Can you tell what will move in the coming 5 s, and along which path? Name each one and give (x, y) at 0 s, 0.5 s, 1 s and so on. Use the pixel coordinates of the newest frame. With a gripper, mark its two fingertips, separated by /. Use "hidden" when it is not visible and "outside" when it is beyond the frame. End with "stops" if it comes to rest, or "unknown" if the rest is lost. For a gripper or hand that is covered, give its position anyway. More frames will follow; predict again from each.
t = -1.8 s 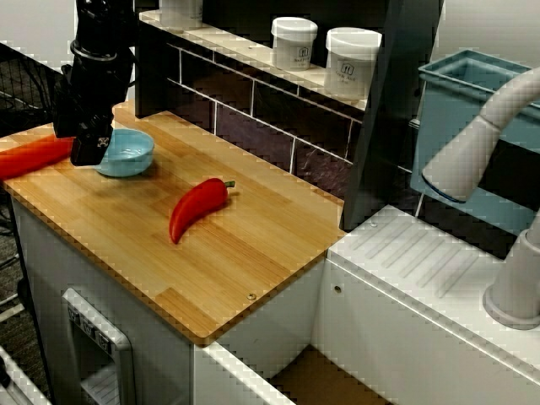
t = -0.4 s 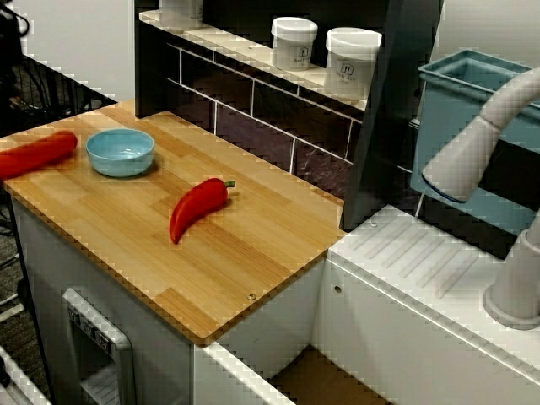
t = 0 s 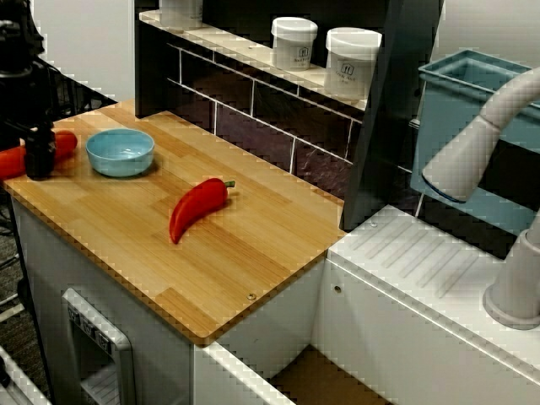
orange-red toy sausage: (30, 156) (45, 142) (60, 127) (103, 131) (152, 168) (147, 181) (143, 189) stops
black robot gripper: (39, 177)/(20, 157) (55, 161)/(38, 143) (72, 144)/(56, 129) (116, 148)/(99, 134) (166, 186)/(146, 170) (160, 194)/(135, 175) (156, 195)/(127, 175) (160, 185)/(130, 167) (177, 184)/(148, 165) (192, 206)/(165, 189) (207, 229)/(182, 212)

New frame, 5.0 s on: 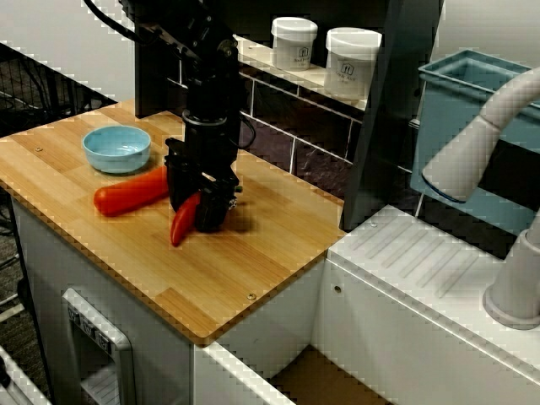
red chili pepper: (200, 206) (175, 188) (147, 156) (123, 124) (108, 103) (92, 112) (93, 122) (105, 130) (115, 134) stops
black robot gripper: (207, 229)/(182, 212) (177, 205)/(157, 188) (141, 172)/(136, 154) (115, 139)/(121, 124) (98, 118)/(108, 105) (82, 126)/(95, 112) (82, 136)/(95, 122) (87, 140)/(107, 120) (84, 134)/(108, 112) (67, 120)/(94, 102) (56, 121)/(86, 107)

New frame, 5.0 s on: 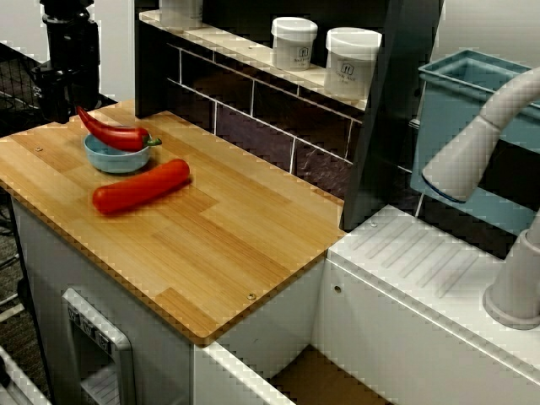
orange-red toy sausage: (141, 187) (141, 187) (141, 187) (141, 187) (145, 188) (147, 199) (138, 216) (132, 228) stops
red chili pepper: (118, 134) (118, 134) (122, 136) (128, 139) (137, 148) (155, 157) (183, 177) (212, 195) (219, 197) stops
light blue bowl: (117, 149) (117, 149) (120, 150) (125, 151) (137, 159) (159, 171) (184, 190) (212, 207) (219, 210) stops
black robot gripper: (56, 121)/(86, 107) (61, 130)/(90, 115) (72, 141)/(100, 123) (79, 155)/(107, 135) (84, 168)/(112, 149) (102, 176)/(130, 158) (118, 200)/(147, 183) (141, 217)/(171, 200) (148, 206)/(176, 190) (149, 190)/(175, 174) (138, 171)/(163, 156)

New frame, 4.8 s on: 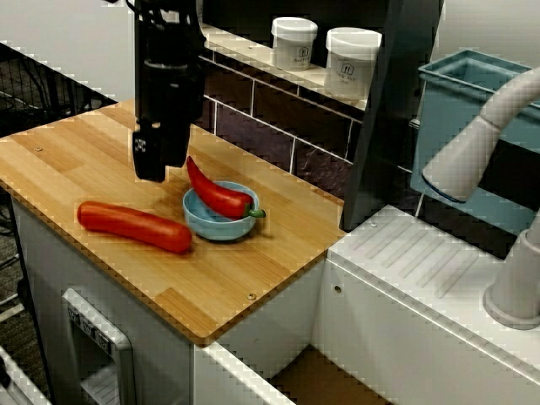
orange-red toy sausage: (135, 226) (135, 226) (135, 226) (135, 226) (135, 226) (134, 227) (128, 221) (113, 187) (89, 116) (78, 87) (70, 86)
black robot gripper: (150, 180)/(175, 165) (121, 159)/(146, 143) (94, 157)/(120, 138) (81, 186)/(107, 161) (98, 220)/(122, 190) (115, 244)/(134, 214) (112, 240)/(124, 218) (98, 205)/(108, 184) (84, 132)/(79, 116) (83, 102)/(64, 90) (78, 100)/(53, 91)

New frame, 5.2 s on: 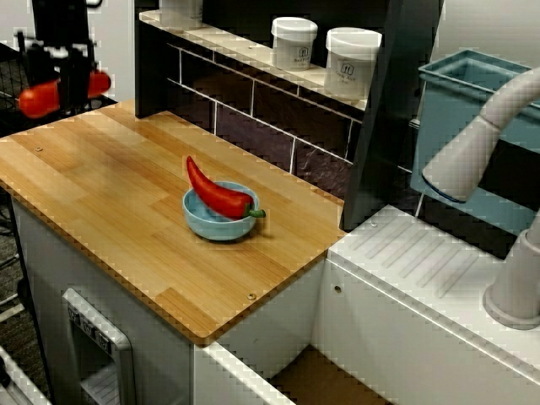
orange-red toy sausage: (65, 94) (73, 115) (84, 135) (86, 149) (100, 155) (103, 157) stops
black robot gripper: (73, 108)/(47, 99) (80, 130)/(56, 120) (92, 150)/(67, 140) (100, 157)/(67, 146) (103, 148)/(71, 138) (115, 144)/(102, 132) (127, 140)/(132, 126) (150, 157)/(158, 139) (174, 174)/(183, 153) (194, 190)/(204, 166) (199, 202)/(207, 179)

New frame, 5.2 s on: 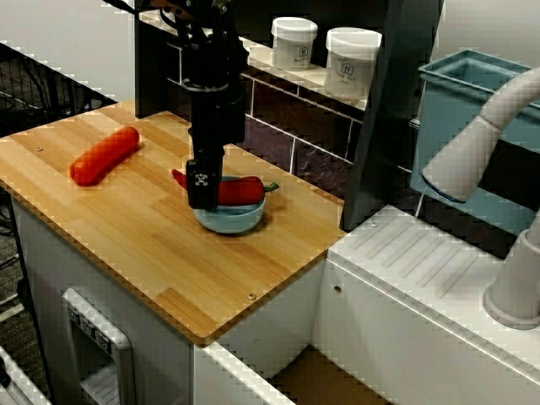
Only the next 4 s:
red chili pepper: (226, 190) (219, 187) (202, 166) (175, 118) (129, 93) (90, 95) (70, 103) (55, 124) (55, 130)
light blue bowl: (228, 205) (223, 200) stops
black robot gripper: (202, 208)/(208, 185) (198, 205)/(201, 183) (183, 184)/(186, 163) (156, 136)/(158, 118) (115, 110)/(116, 93) (78, 110)/(78, 94) (59, 120)/(58, 103) (45, 140)/(44, 123) (44, 146)/(43, 128)

